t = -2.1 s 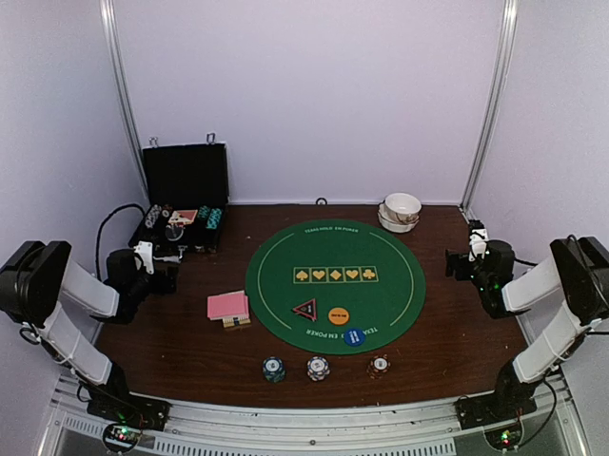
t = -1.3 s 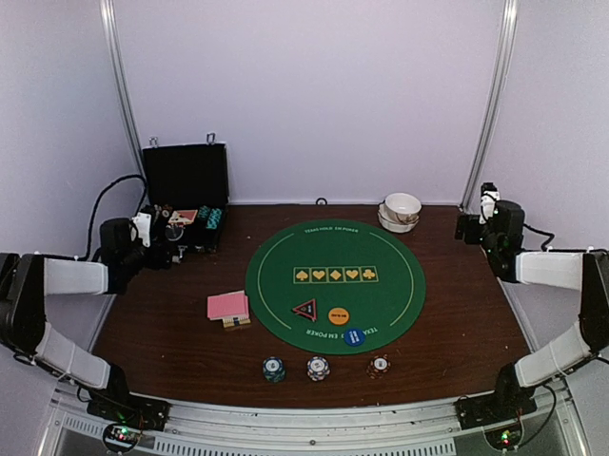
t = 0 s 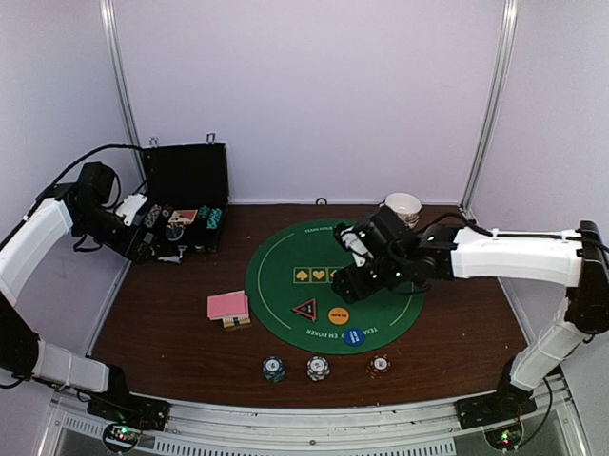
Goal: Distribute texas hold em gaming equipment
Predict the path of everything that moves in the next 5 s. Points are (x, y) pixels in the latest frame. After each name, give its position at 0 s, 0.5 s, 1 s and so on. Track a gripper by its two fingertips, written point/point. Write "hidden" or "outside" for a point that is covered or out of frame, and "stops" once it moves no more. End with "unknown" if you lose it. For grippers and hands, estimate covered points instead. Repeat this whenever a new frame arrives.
red and black triangular marker: (306, 310) hidden hidden (306, 310) (293, 306) (271, 297) stops
orange big blind button: (339, 315) (339, 315) (339, 315) (339, 315) (339, 315) (339, 315) (339, 315) hidden hidden (334, 309) (331, 301)
robot's left gripper: (133, 242)/(159, 256) (135, 236)/(160, 249) (138, 234)/(162, 246) (139, 232)/(163, 243) (140, 232)/(164, 242) (141, 232)/(164, 242) (141, 230)/(164, 241) (140, 227)/(164, 237) stops
robot's right gripper: (334, 287)/(360, 274) (295, 315)/(315, 302) (300, 322)/(318, 310) (306, 325)/(321, 314) (297, 316)/(306, 310) (273, 304)/(282, 298) (300, 309)/(326, 292) (330, 329)/(355, 314) (332, 322)/(351, 313) (333, 312)/(345, 306) (325, 303)/(349, 293)

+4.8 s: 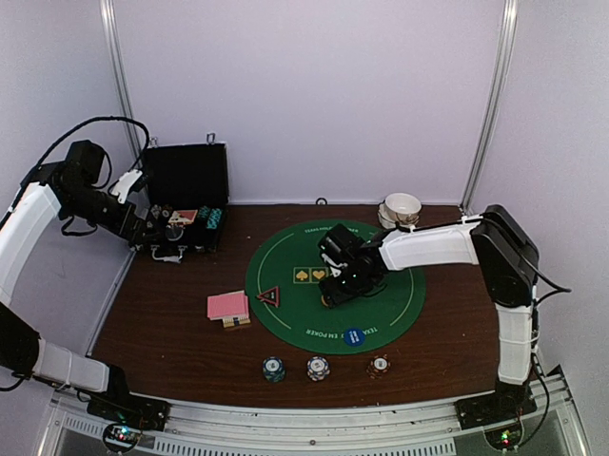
orange big blind button: (331, 299) (331, 305) (328, 308) hidden hidden (322, 305) (321, 282) hidden hidden (321, 237) (321, 237)
robot's right gripper: (326, 301)/(349, 291) (325, 309)/(348, 300) (322, 312)/(347, 302) (317, 309)/(343, 297) (317, 325)/(340, 313) (320, 319)/(336, 311) (320, 281)/(332, 277) (320, 246)/(331, 243) (324, 248)/(344, 244) (330, 310)/(353, 298) (340, 340)/(364, 325)

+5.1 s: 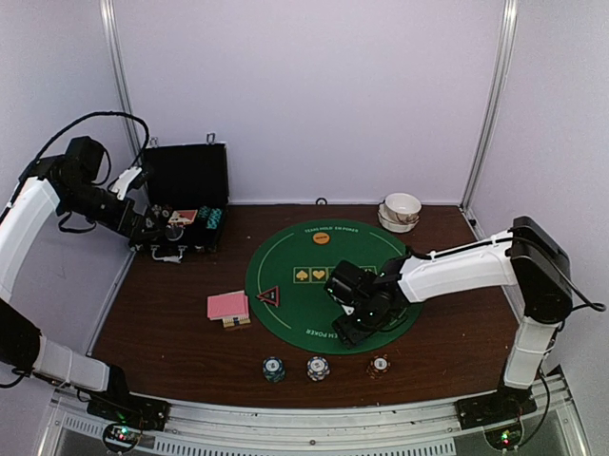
robot's right gripper: (342, 340)/(364, 326) (360, 331)/(377, 323) (374, 325)/(393, 315) (369, 325)/(399, 306) (367, 362)/(395, 339) (365, 376)/(389, 356) (366, 373)/(387, 357) (371, 370)/(383, 360) (370, 366)/(382, 356) (359, 299)/(373, 292) (341, 249)/(354, 245)

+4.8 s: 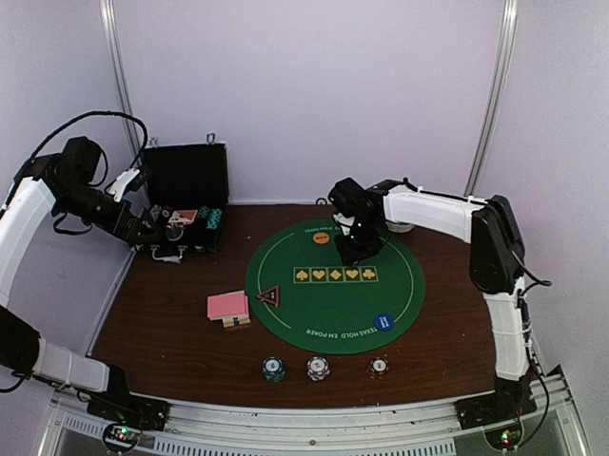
robot's right gripper: (346, 262)/(359, 258) (338, 248)/(350, 245) (334, 248)/(353, 244) (337, 253)/(365, 243) (362, 359)/(392, 338) (364, 371)/(390, 353) (366, 371)/(386, 357) (368, 371)/(385, 359) (373, 371)/(385, 362) (359, 340)/(372, 330) (296, 313)/(308, 305)

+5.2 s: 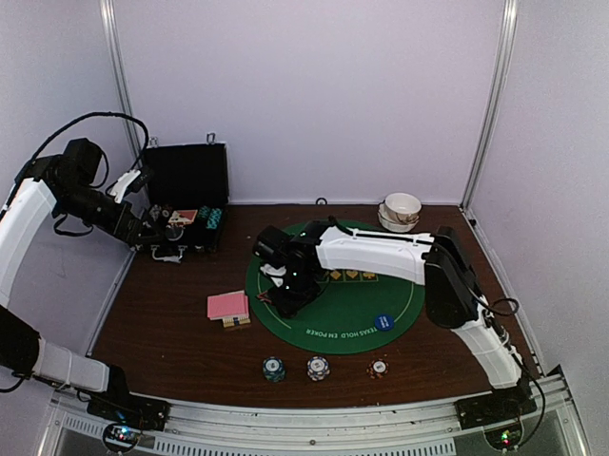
red and black poker chips: (378, 369) (378, 369) (378, 369) (378, 369) hidden hidden hidden hidden (403, 312) stops
robot's right gripper: (284, 313)/(296, 305) (281, 318)/(298, 307) (296, 304)/(319, 290) (368, 355)/(398, 335) (361, 372)/(390, 354) (363, 378)/(383, 364) (372, 374)/(384, 365) (387, 310)/(400, 304) (397, 311)/(410, 307) (394, 313)/(419, 304) (355, 304)/(387, 284)

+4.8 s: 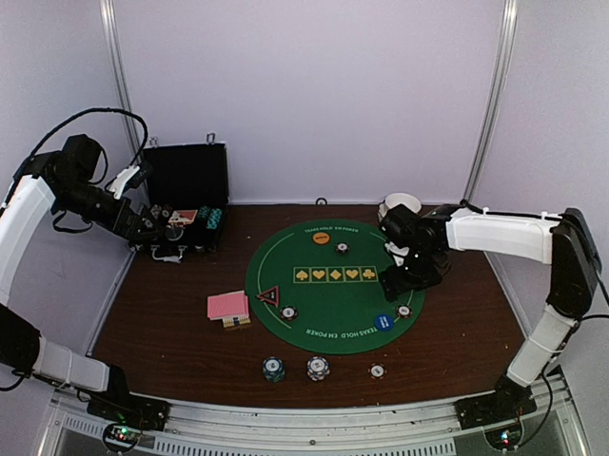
blue and white poker chips: (318, 366) (318, 366) (318, 366) hidden hidden hidden hidden (358, 245) (362, 253) stops
robot's right gripper: (387, 298)/(417, 287) (323, 340)/(352, 312) (307, 374)/(330, 342) (308, 377)/(324, 354) (310, 373)/(321, 357) (313, 357)/(323, 345) (345, 239)/(358, 234) (356, 248)/(368, 245) (357, 256)/(369, 252) (351, 253)/(378, 246) (319, 260)/(352, 245)

